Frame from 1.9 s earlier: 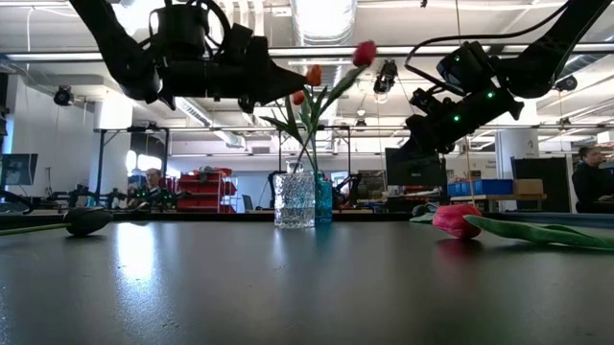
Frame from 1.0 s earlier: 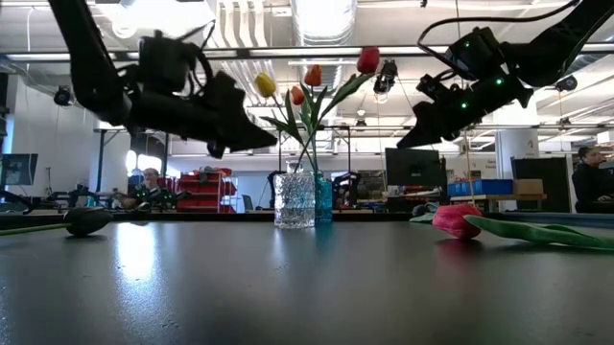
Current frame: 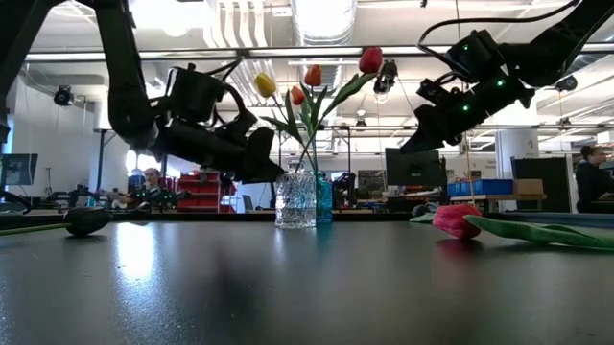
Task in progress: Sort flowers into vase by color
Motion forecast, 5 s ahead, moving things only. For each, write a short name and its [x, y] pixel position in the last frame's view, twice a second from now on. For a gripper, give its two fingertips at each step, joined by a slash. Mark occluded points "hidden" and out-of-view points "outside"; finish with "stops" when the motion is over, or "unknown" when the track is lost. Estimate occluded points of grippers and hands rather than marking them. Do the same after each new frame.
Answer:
clear glass vase: [296, 197] [296, 197] [296, 197] [296, 197] [296, 197] [299, 197] [305, 197] [311, 197] stops
red tulip: [343, 94] [343, 94] [343, 94] [343, 94] [343, 94] [347, 95] [352, 96] [358, 98] [358, 98] [359, 94] [360, 91]
black tulip with leaves: [436, 215] [436, 215] [436, 215] [436, 215] [436, 215] [436, 215] [436, 215] [436, 215] [436, 215] [421, 150] [405, 86]
left gripper: [287, 172]/[280, 176] [285, 189]/[278, 191] [285, 198]/[277, 198] [288, 196]/[280, 196] [293, 196]/[284, 196] [294, 196]/[285, 196] [290, 196]/[283, 196] [287, 196]/[281, 196] [274, 190]/[270, 191] stops
right gripper: [399, 150]/[404, 152] [399, 151]/[404, 153] [399, 151]/[404, 153] [399, 151]/[404, 153] [399, 151]/[404, 153] [406, 162]/[414, 165] [417, 181]/[430, 184] [429, 199]/[446, 203] [423, 220]/[437, 220] [410, 149]/[421, 151] [397, 79]/[405, 81]

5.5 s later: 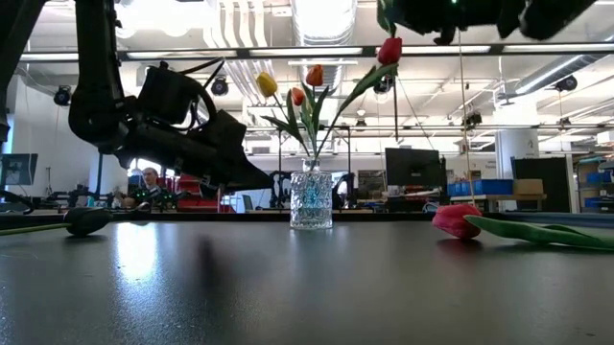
red tulip: [362, 87] [362, 86] [362, 86] [360, 85] [352, 79] [352, 78] [353, 78] [361, 80] stops
black tulip with leaves: [389, 21] [390, 40] [367, 49] [350, 53] [333, 50] [316, 76] [313, 93] [317, 97] stops
right gripper: [384, 8]/[389, 11] [389, 29]/[394, 32] [365, 42]/[369, 45] [349, 42]/[353, 46] [328, 39]/[332, 43] [309, 55]/[317, 61] [304, 62]/[317, 74] [325, 44]/[335, 55] [333, 27]/[342, 37] [334, 10]/[340, 18] [341, 8]/[345, 13]

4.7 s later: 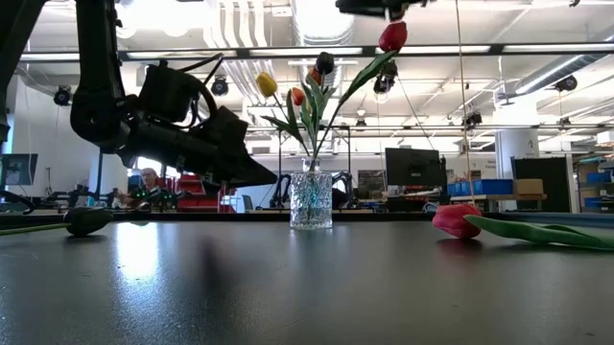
red tulip: [528, 231] [528, 231] [528, 231] [528, 231] [528, 231] [528, 231] [528, 230] [529, 229] [467, 151] hidden hidden
left gripper: [278, 179]/[274, 181] [278, 179]/[274, 181] [278, 179]/[275, 181] [279, 178]/[275, 180] [280, 177]/[276, 179] [281, 174]/[277, 176] [284, 175]/[280, 177] [284, 177]/[280, 179] [282, 174]/[278, 176] [268, 162]/[265, 165] [264, 161]/[261, 163]
right gripper: [335, 3]/[340, 11] [343, 10]/[345, 15] [339, 13]/[342, 18] outside [466, 68]/[473, 67] [514, 163]/[523, 165] [525, 225]/[537, 229] [537, 241]/[546, 244] [459, 154]/[466, 156] outside outside

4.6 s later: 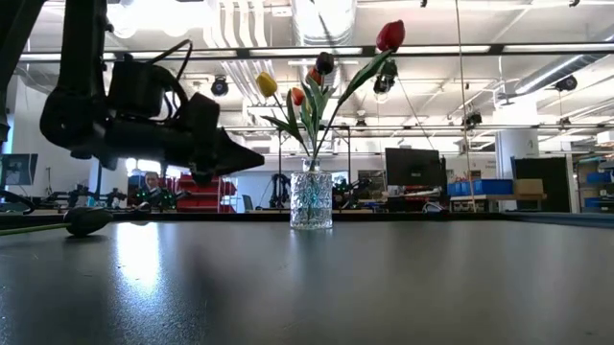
red tulip: hidden hidden [289, 16] [295, 22] [302, 27] [304, 33] [306, 39] [307, 45] [310, 60] [313, 72] [317, 71]
right gripper: outside outside [291, 0]/[296, 1] [293, 1]/[299, 2] [298, 5]/[304, 7] [300, 14]/[306, 16] [301, 24]/[307, 26] [302, 34]/[308, 35] [305, 35]/[312, 38] [307, 36]/[318, 40] [311, 36]/[330, 40]

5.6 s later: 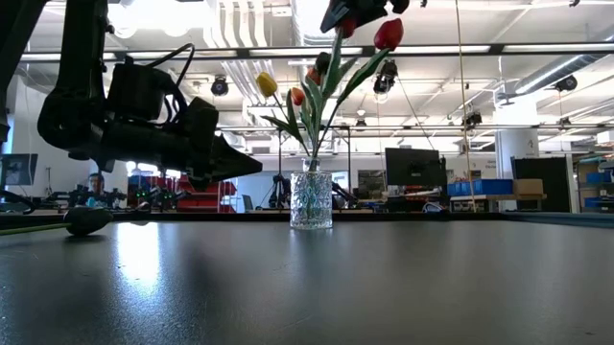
black tulip with bare stem: [59, 225] [59, 225] [59, 225] [59, 225] [59, 225] [59, 225] [59, 225] [59, 225] [59, 225] [66, 219] [124, 150]
left gripper: [263, 166]/[260, 169] [263, 166]/[260, 169] [263, 166]/[260, 169] [263, 166]/[260, 169] [263, 158]/[260, 161] [247, 143]/[244, 146] [184, 145]/[178, 145] [124, 155]/[114, 153] [80, 201]/[57, 202] [55, 224]/[33, 227] [121, 159]/[114, 161]
right gripper: [320, 31]/[342, 32] [325, 16]/[346, 20] [335, 8]/[355, 14] [371, 23]/[384, 28] [389, 73]/[396, 75] [413, 104]/[416, 107] [418, 115]/[422, 118] [422, 125]/[426, 127] [422, 125]/[426, 127] [421, 122]/[425, 125] [419, 114]/[423, 117]

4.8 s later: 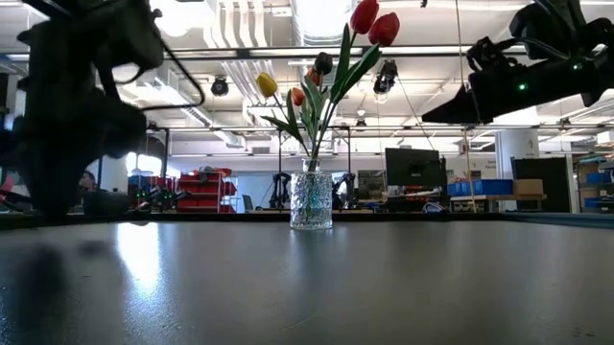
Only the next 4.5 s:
red tulip: [356, 76] [356, 76] [356, 76] [359, 76] [364, 77] [369, 78] stops
red tulip: [344, 70] [344, 70] [344, 70] [348, 70] [354, 70] [361, 70] stops
black tulip with bare stem: [75, 210] [197, 60] [249, 51] [277, 51] [289, 56] [300, 60] [308, 64] [309, 78] [308, 89] [307, 98]
left gripper: [58, 218]/[49, 220] [215, 71]/[211, 73] [251, 22]/[247, 24] [274, 7]/[270, 10] [288, 15]/[283, 18] [301, 23]/[296, 26] [313, 33]/[309, 37] [316, 53]/[313, 57] [315, 63]/[308, 68] [314, 71]/[302, 78]
right gripper: [420, 118]/[424, 121] [418, 107]/[422, 110] stops

